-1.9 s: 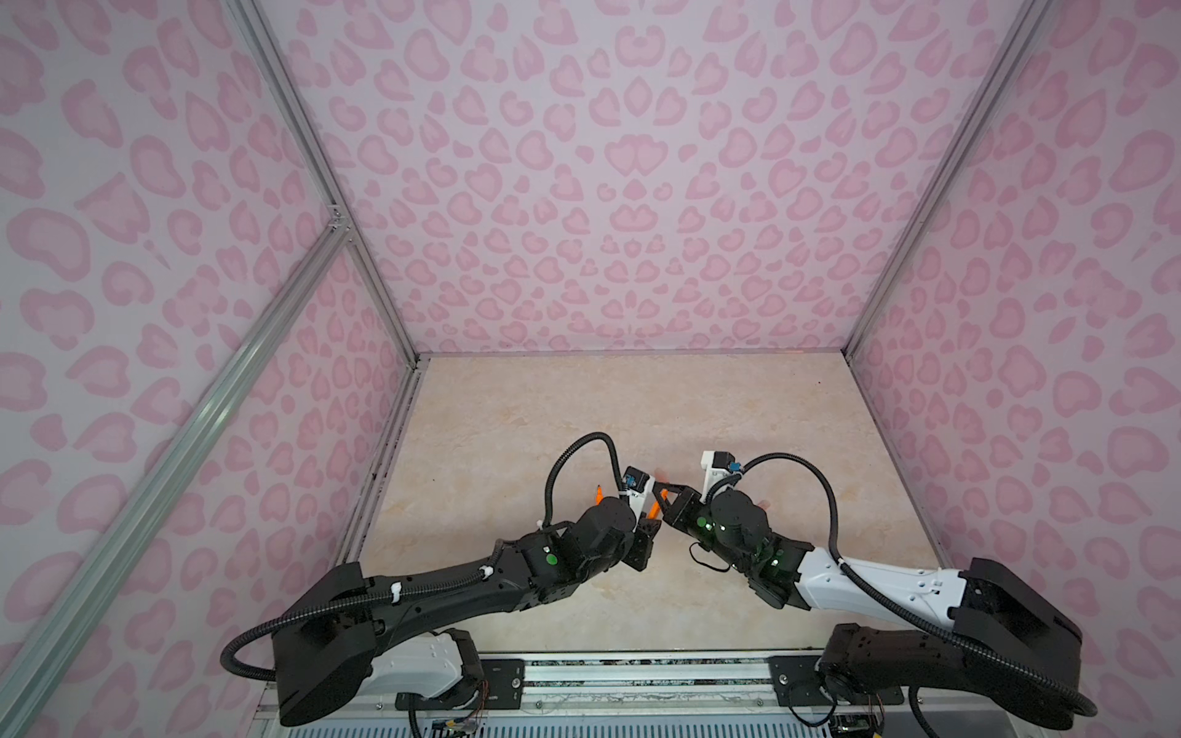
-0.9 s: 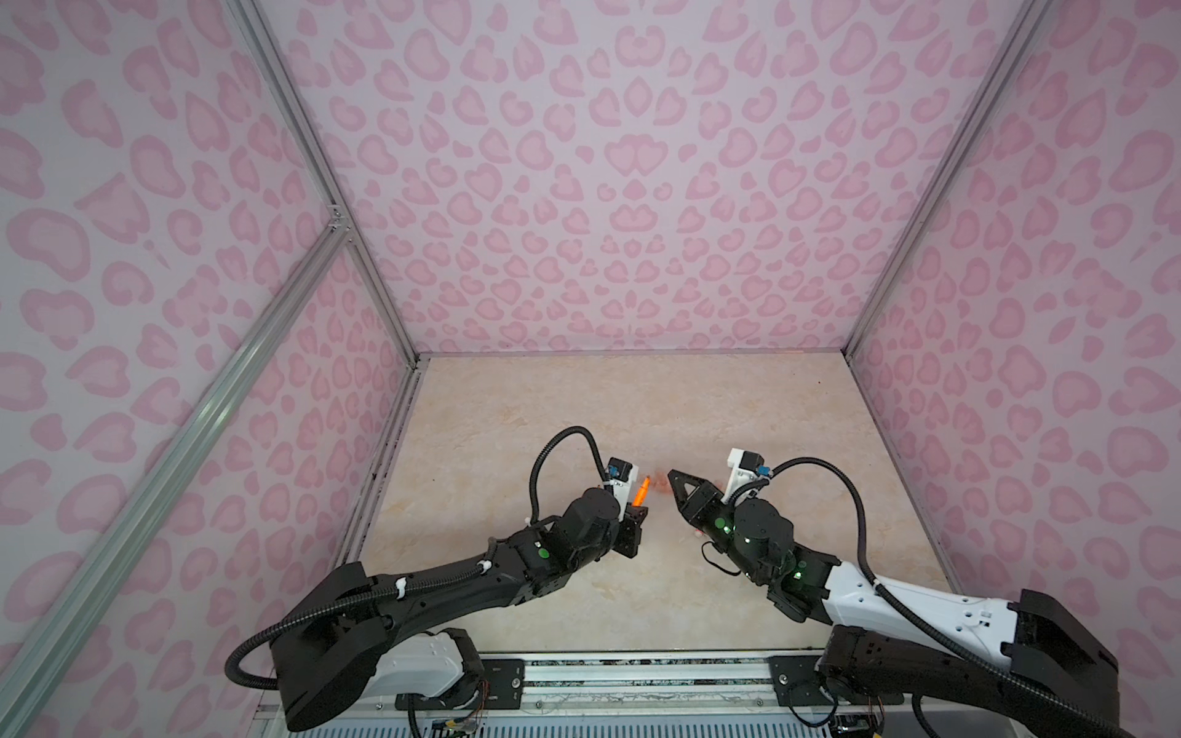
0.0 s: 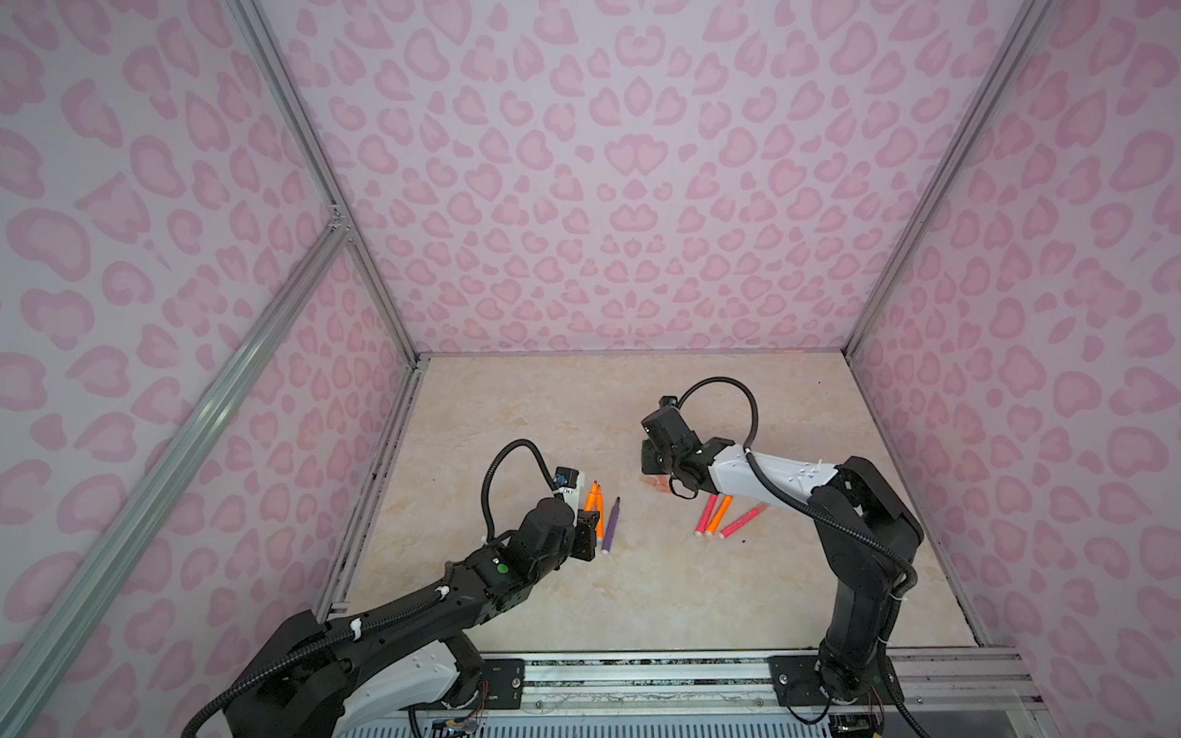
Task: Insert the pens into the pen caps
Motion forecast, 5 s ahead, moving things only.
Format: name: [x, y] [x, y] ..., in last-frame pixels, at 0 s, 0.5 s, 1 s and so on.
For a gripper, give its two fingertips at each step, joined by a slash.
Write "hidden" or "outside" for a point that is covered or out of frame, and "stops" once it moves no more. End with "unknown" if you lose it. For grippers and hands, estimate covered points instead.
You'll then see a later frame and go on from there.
orange pen: [590, 504] [590, 504] [590, 504] [590, 504] [590, 504] [590, 504] [589, 501] [595, 501] [615, 503] [638, 506] [617, 491]
robot's left gripper: [592, 514]/[598, 515] [591, 513]/[597, 514] [590, 514]/[596, 515] [591, 514]/[597, 515] [592, 514]/[598, 516] [593, 514]/[598, 515] [592, 511]/[598, 512] [599, 511]/[604, 513] [628, 521]/[633, 524] [647, 512]/[653, 515] [623, 493]/[629, 494]
robot's right gripper: [647, 451]/[660, 451] [634, 465]/[647, 463] [636, 475]/[647, 472] [639, 480]/[650, 477] [637, 484]/[647, 482] [638, 481]/[647, 479] [645, 480]/[651, 479] [659, 459]/[664, 459] [691, 437]/[695, 439] [677, 452]/[677, 452] [701, 433]/[707, 436]

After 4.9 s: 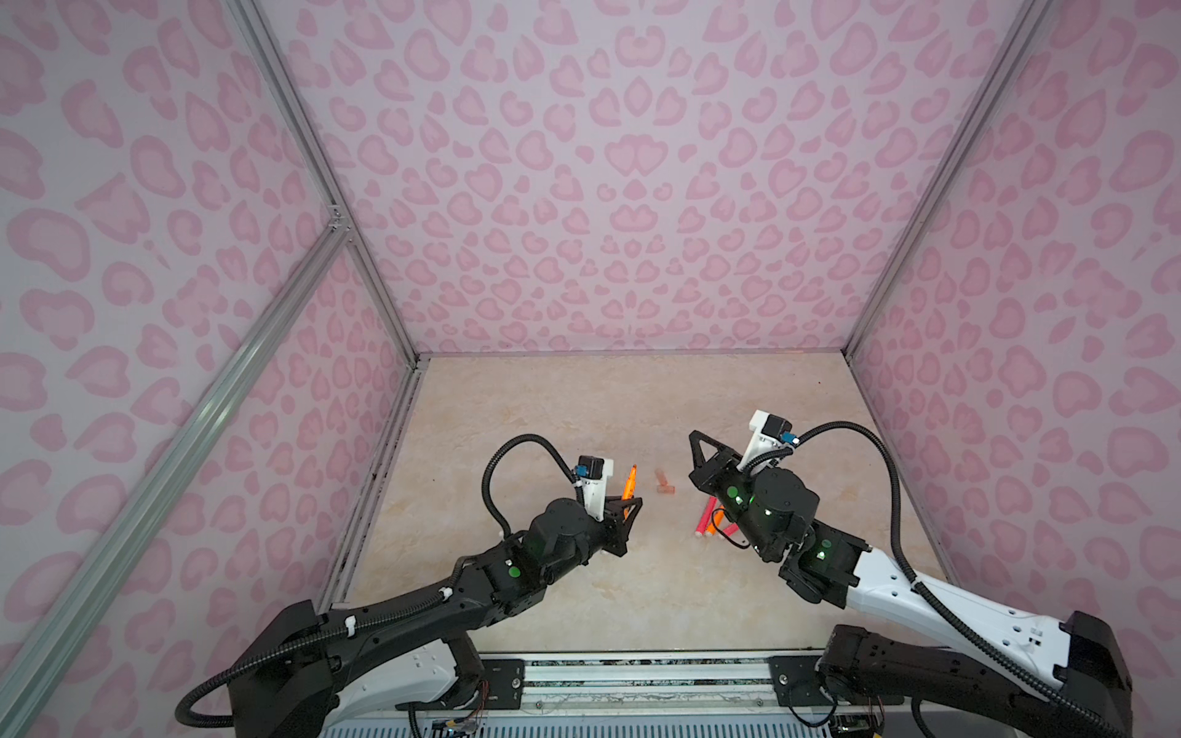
orange pen: [627, 494] [576, 478] [524, 489] [521, 493] [519, 496] [520, 497] [522, 498] stops
robot's left gripper: [635, 499]/[640, 501] [583, 483]/[589, 483] [532, 496]/[538, 495] [526, 500]/[532, 499] [526, 503]/[531, 501] [526, 505]/[531, 503] [527, 505]/[533, 504] [534, 504]/[539, 502] stops
robot's right gripper: [693, 432]/[695, 433] [698, 455]/[716, 461] [613, 480]/[627, 479] [589, 504]/[603, 500] [586, 521]/[599, 516] [589, 522]/[595, 519] [595, 498]/[600, 496] [644, 524]/[649, 522] [642, 534]/[656, 527] [654, 542]/[672, 535] [664, 522]/[680, 518]

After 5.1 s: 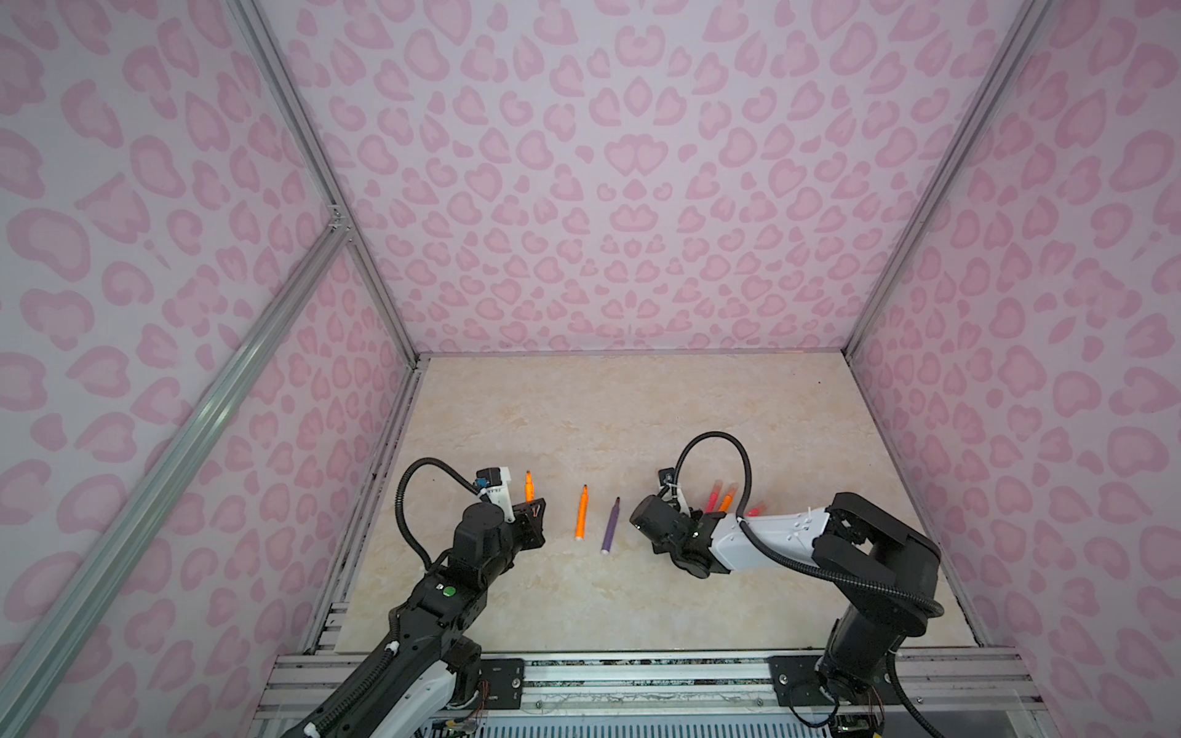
orange pen: [530, 496] [541, 498] [579, 506] [584, 506] [585, 504] [589, 508] [621, 517] [641, 521] stops
robot's left gripper: [538, 503]/[543, 502] [549, 507]/[554, 506] [583, 514]/[589, 515] [589, 514]/[594, 516] [590, 514]/[596, 515] [597, 516]/[603, 518] [630, 531]/[635, 534] [653, 525]/[658, 528] stops
robot's right gripper: [665, 520]/[680, 517] [669, 509]/[687, 508] [651, 505]/[663, 505] [657, 509]/[666, 509] [658, 506]/[665, 506] [673, 484]/[679, 485] [673, 456]/[677, 458] [657, 456]/[660, 457] [656, 460]/[659, 461] [650, 467]/[653, 468] [650, 474]/[653, 475]

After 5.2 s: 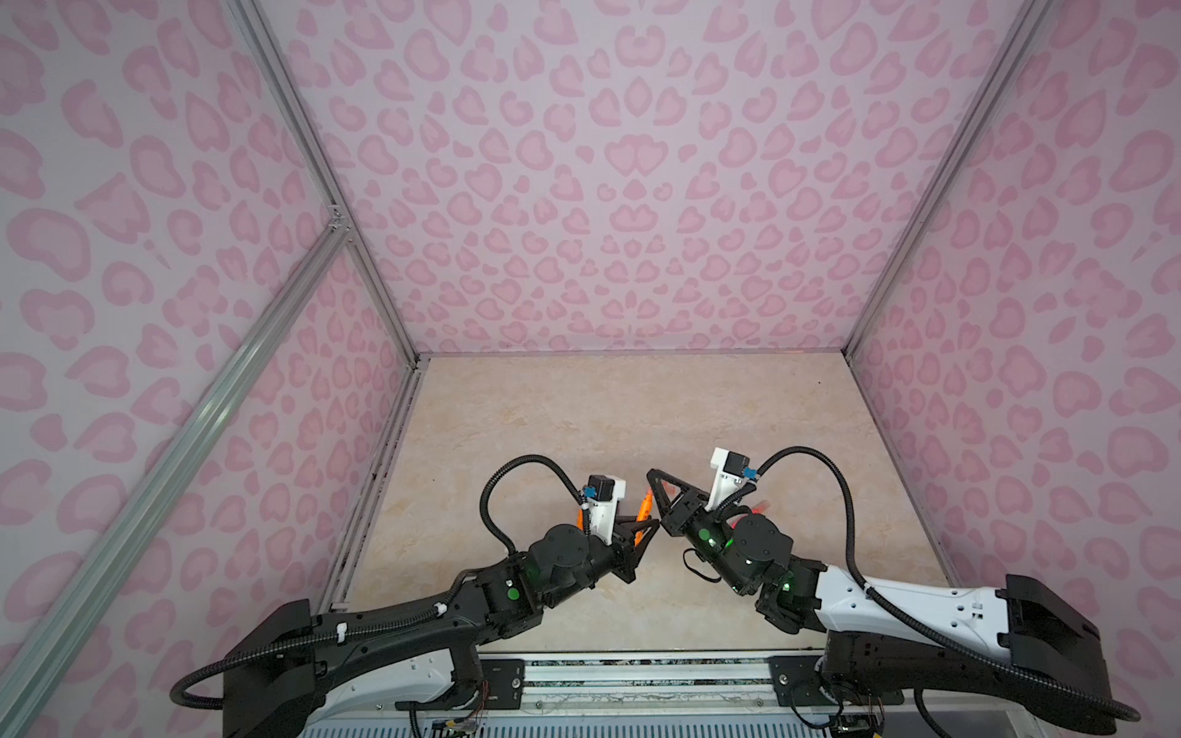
robot's left gripper: [653, 519]/[658, 521] [649, 517]/[654, 519] [645, 519]/[650, 521] [646, 521]/[651, 524] [647, 514]/[651, 516] [653, 512]/[657, 516] [655, 513]/[660, 516] [652, 514]/[657, 518] [644, 508]/[650, 512] [629, 506]/[634, 511] [652, 520]/[657, 525]
robot's right gripper: [649, 474]/[652, 475] [645, 476]/[648, 477] [642, 478]/[644, 478] [643, 480]/[645, 480] [656, 486]/[667, 483] [656, 458]/[669, 457] [642, 456]/[648, 456] [641, 460]/[645, 460] [640, 464]/[643, 464] [630, 470]/[633, 470] [644, 470]/[648, 470]

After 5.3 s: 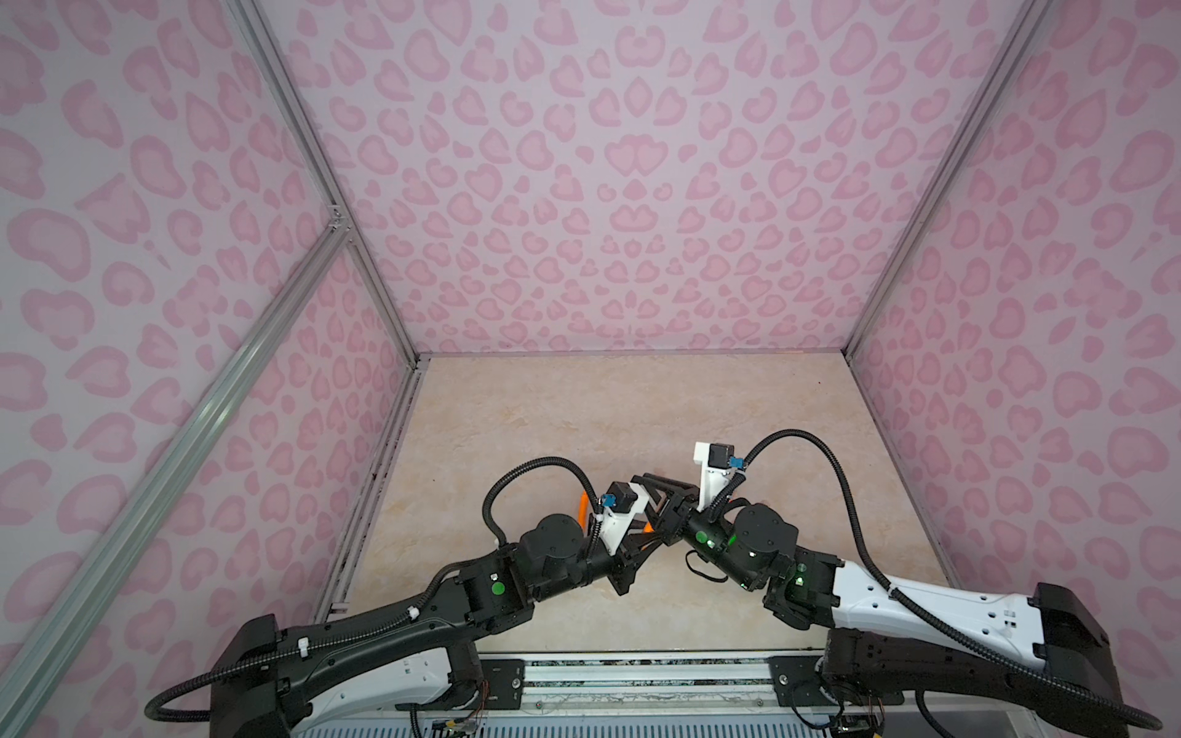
orange pen: [646, 518] [646, 518] [646, 517] [684, 508] [696, 504] [699, 512] [709, 517] stops
robot's left gripper: [664, 530]/[668, 536] [657, 522]/[662, 528] [654, 519]/[659, 525] [628, 507]/[658, 528] [602, 514]/[634, 527] [600, 527]/[629, 537] [601, 531]/[629, 541] [601, 535]/[629, 545] [600, 542]/[625, 551] [608, 540]/[621, 544] [612, 538]/[617, 539]
robot's right gripper: [634, 477]/[643, 476] [632, 482]/[638, 481] [634, 483]/[637, 482] [698, 460]/[702, 462] [701, 471]/[705, 473] [702, 477]/[707, 479] [715, 482]/[722, 485] [718, 474]/[728, 477] [713, 463]/[726, 466] [718, 464]/[733, 467] [711, 474]/[730, 478]

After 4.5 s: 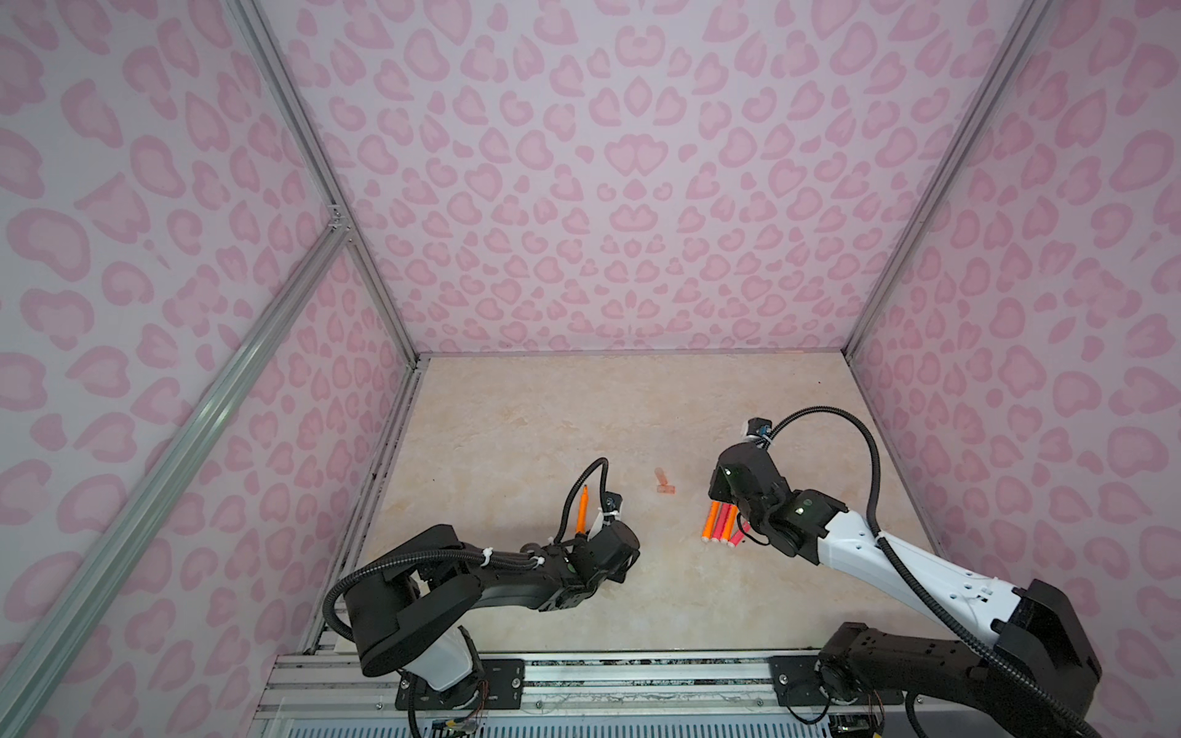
purple pen: hidden [620, 517] [638, 494] [642, 493] [645, 493] [646, 494] [643, 496] [632, 502] [614, 512] [602, 515] [602, 515]
robot's left gripper: [608, 540]/[621, 544] [612, 538]/[617, 539] [631, 515]/[636, 516] [637, 513]/[642, 515] [633, 510]/[639, 512] [639, 515]/[644, 517] [635, 513]/[650, 521] [645, 511]/[653, 515] [634, 516]/[640, 519] [603, 530]/[609, 532] [603, 530]/[609, 532]
robot's right gripper: [718, 464]/[733, 467] [711, 474]/[730, 478] [664, 484]/[680, 485] [646, 473]/[658, 476] [646, 467]/[656, 470] [642, 467]/[649, 469] [638, 473]/[641, 474] [641, 478]/[643, 479] [663, 464]/[673, 468] [685, 450]/[694, 453] [664, 462]/[673, 463]

